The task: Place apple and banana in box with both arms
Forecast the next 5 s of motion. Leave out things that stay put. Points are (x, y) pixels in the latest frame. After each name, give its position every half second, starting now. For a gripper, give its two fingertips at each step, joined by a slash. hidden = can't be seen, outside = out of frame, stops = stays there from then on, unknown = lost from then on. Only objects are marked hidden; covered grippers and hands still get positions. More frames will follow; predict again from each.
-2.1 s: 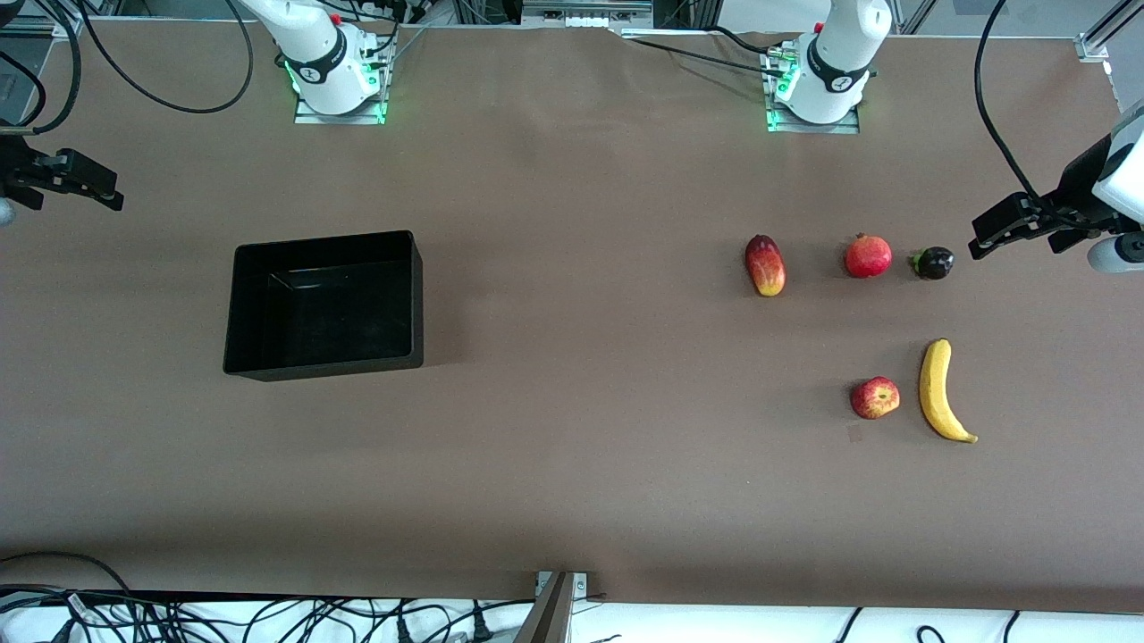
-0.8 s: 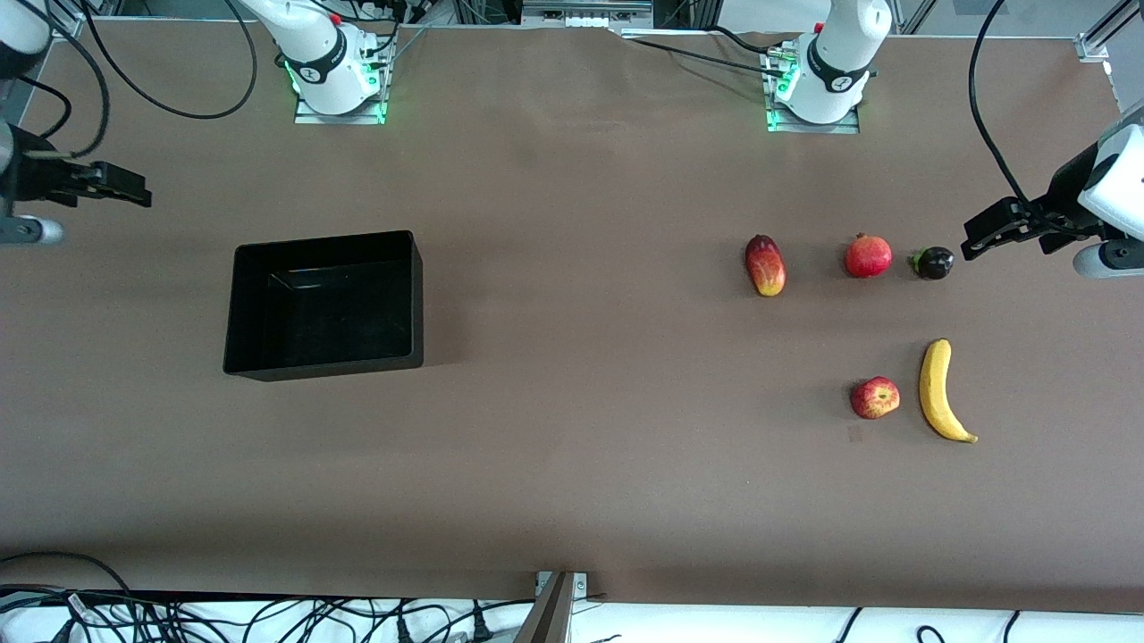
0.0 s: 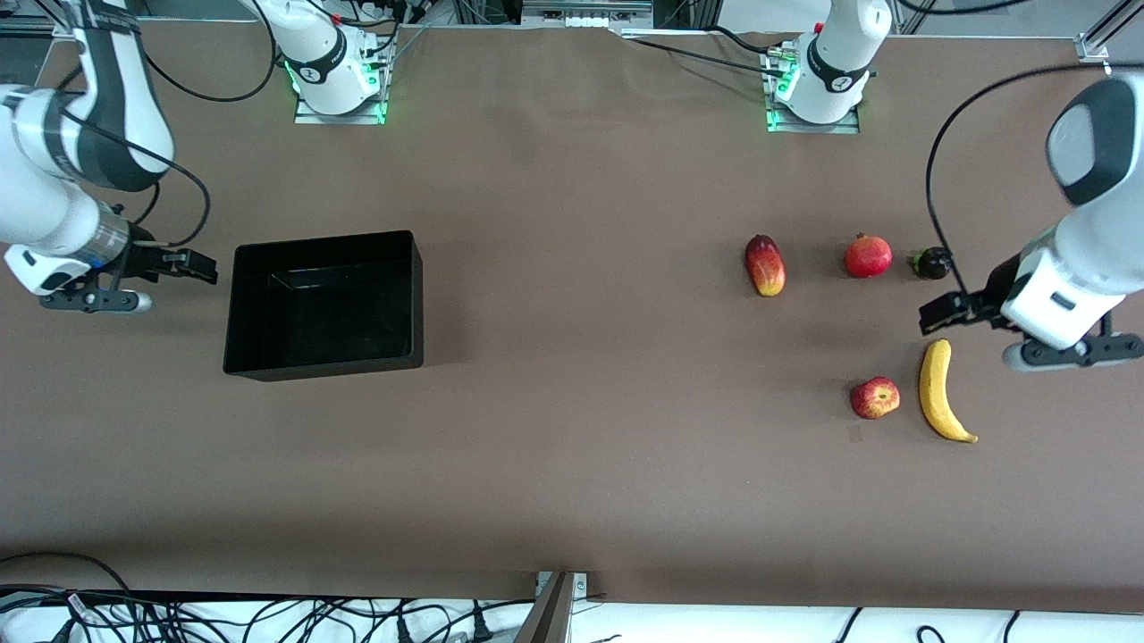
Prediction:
black box: (324, 305) (324, 305) (324, 306) (368, 319) (411, 332) (473, 345) (603, 355) (651, 352) stops
red-yellow apple: (874, 397) (874, 397) (874, 397) (874, 397) (874, 397) (874, 397) (874, 397) (874, 390) (862, 357) (817, 336) hidden
robot's left gripper: (925, 326)/(989, 320) (896, 390)/(952, 383) (881, 412)/(933, 406) (863, 419)/(911, 413) (857, 411)/(904, 405) (861, 411)/(894, 407) (861, 410)/(893, 406) (859, 402)/(891, 399) (848, 368)/(884, 365) (779, 349)/(816, 342) (701, 326)/(735, 318)
robot's right gripper: (155, 275)/(209, 277) (195, 294)/(245, 296) (201, 301)/(249, 303) (234, 307)/(249, 308) (269, 324)/(271, 324) (382, 337)/(385, 337) (522, 337)/(524, 337) (561, 337)/(564, 337) (562, 340)/(581, 341) (452, 327)/(508, 333) (226, 310)/(290, 316)

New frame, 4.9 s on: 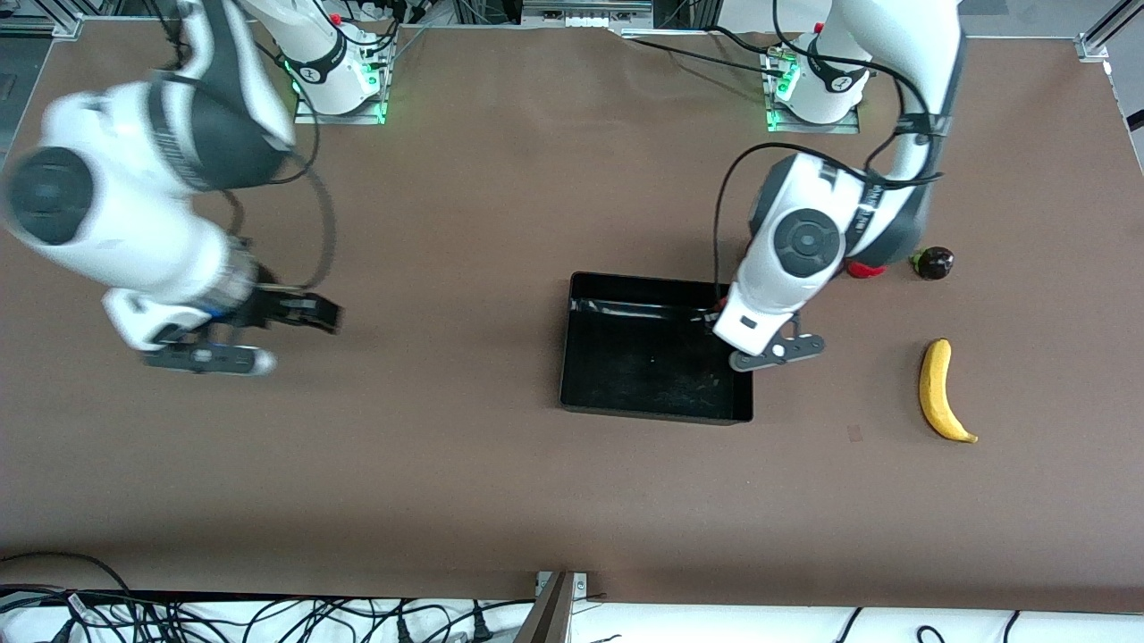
robot's left gripper: (720, 331)/(755, 323) (651, 318)/(685, 310) (617, 319)/(648, 313) (611, 320)/(641, 315) (610, 319)/(653, 310) (663, 347)/(712, 334) (770, 359)/(822, 352) (896, 361)/(948, 365) (943, 385)/(996, 389) (922, 394)/(972, 398) (925, 397)/(948, 399)
robot's right gripper: (282, 323)/(343, 328) (132, 265)/(198, 274) (100, 246)/(167, 253) (101, 223)/(166, 229) (96, 225)/(163, 232) (104, 229)/(170, 235) stops

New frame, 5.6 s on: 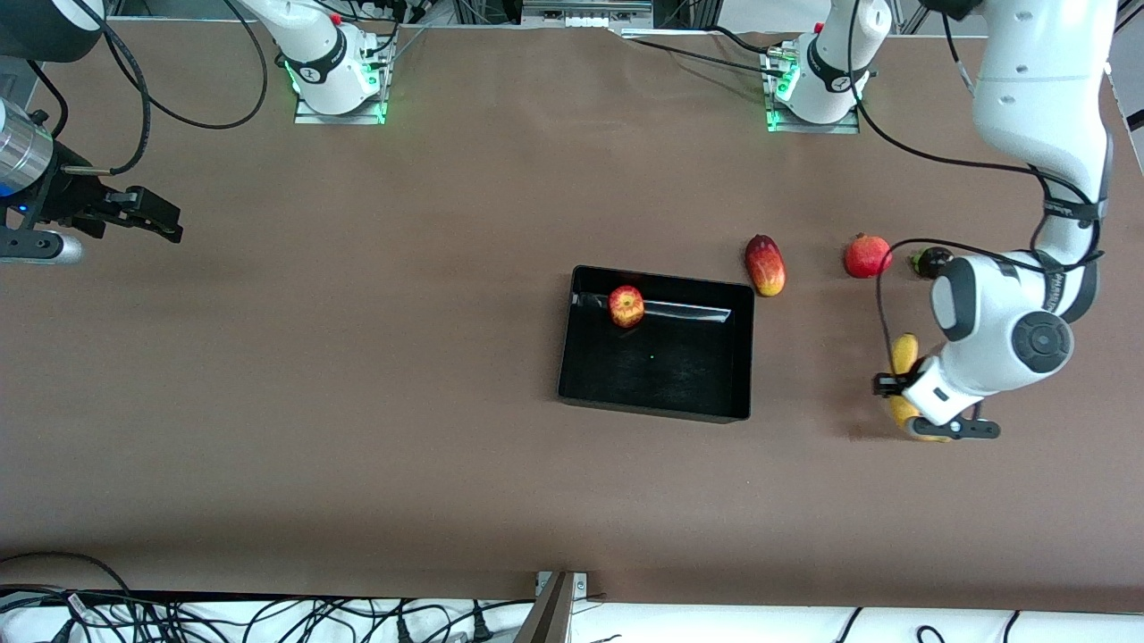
yellow banana: (910, 388) (842, 369) (774, 350) (714, 334) (699, 336) (686, 339) (682, 347) stops
robot's left gripper: (886, 394)/(904, 395) (781, 372)/(799, 372) (733, 359)/(752, 358) (686, 338)/(705, 337) (665, 333)/(683, 333) (660, 344)/(678, 344) (660, 351)/(677, 351) (655, 353)/(682, 352) (657, 345)/(705, 340) (710, 312)/(767, 303) (809, 269)/(873, 255)

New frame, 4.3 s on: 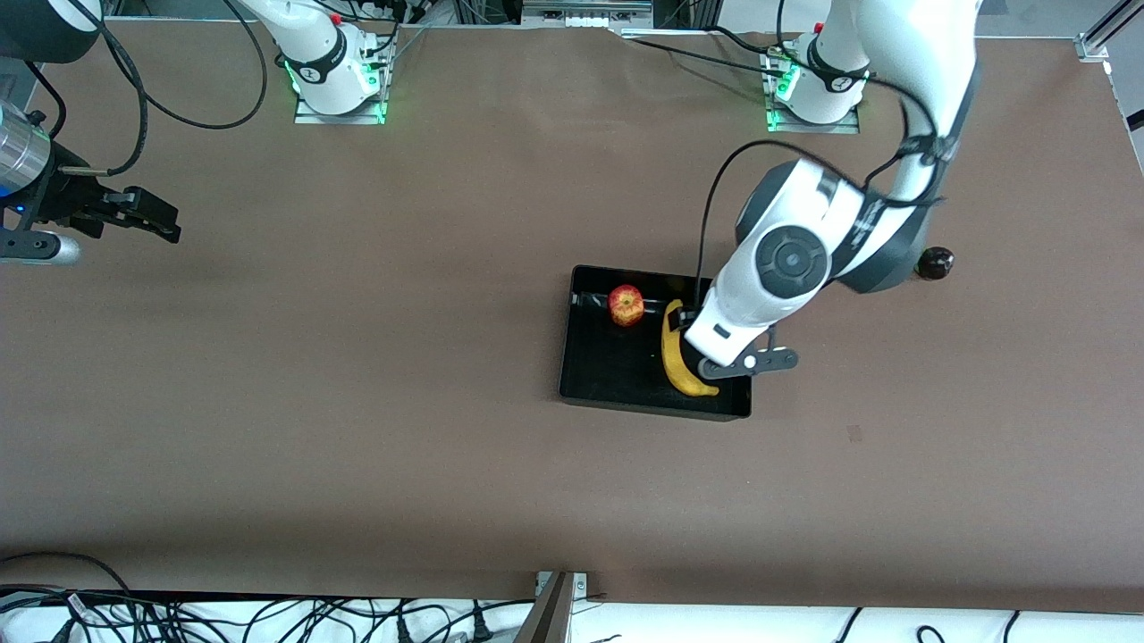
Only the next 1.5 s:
robot's left gripper: (686, 326)/(740, 319) (763, 290)/(824, 277) (916, 242)/(985, 230) (1011, 234)/(1085, 226)

